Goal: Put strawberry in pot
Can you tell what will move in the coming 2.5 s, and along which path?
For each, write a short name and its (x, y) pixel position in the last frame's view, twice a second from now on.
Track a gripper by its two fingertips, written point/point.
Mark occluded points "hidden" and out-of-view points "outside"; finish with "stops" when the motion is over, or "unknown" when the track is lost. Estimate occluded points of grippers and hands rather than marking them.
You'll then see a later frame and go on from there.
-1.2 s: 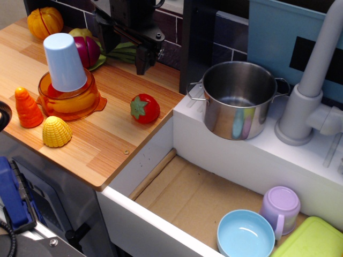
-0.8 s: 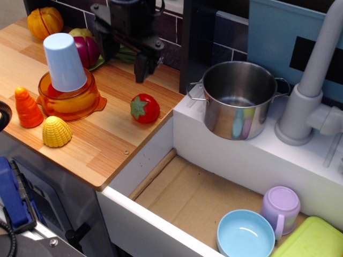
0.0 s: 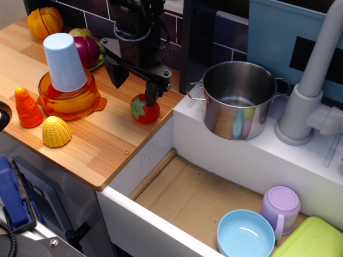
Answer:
red toy strawberry: (145, 108) (146, 108) (149, 109) (166, 107) (193, 103) (219, 99)
black robot gripper: (117, 88)/(150, 105) (131, 101)/(162, 116) (133, 106)/(162, 119) (148, 97)/(179, 110) (172, 77)/(209, 94) (196, 58)/(238, 77)

